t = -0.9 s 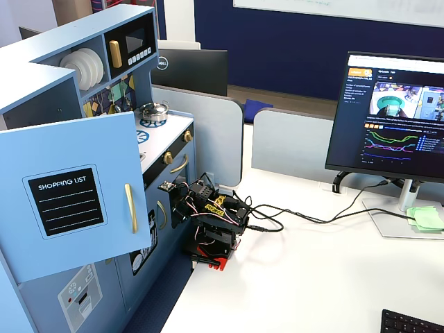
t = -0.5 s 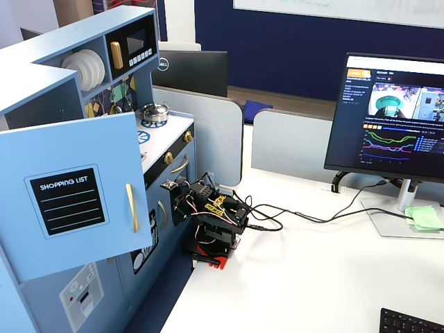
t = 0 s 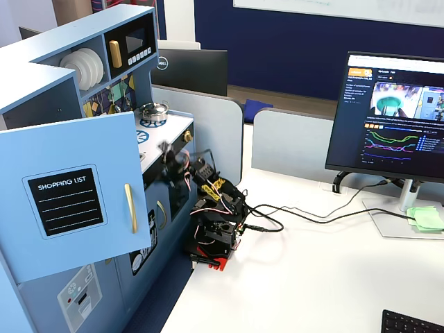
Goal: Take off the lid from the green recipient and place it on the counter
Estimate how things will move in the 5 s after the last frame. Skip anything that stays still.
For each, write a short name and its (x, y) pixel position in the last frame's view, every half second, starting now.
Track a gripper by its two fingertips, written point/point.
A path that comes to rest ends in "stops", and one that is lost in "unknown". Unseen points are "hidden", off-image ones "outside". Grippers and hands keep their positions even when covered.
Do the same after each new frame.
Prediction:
black robot gripper: (156, 177)/(154, 182) (140, 139)/(133, 154) (128, 137)/(122, 151) (121, 144)/(117, 155) (119, 148)/(117, 153) (127, 134)/(124, 139) (141, 134)/(138, 138) (149, 137)/(146, 140) (152, 149)/(148, 153) (161, 171)/(156, 176) (172, 218)/(169, 222)

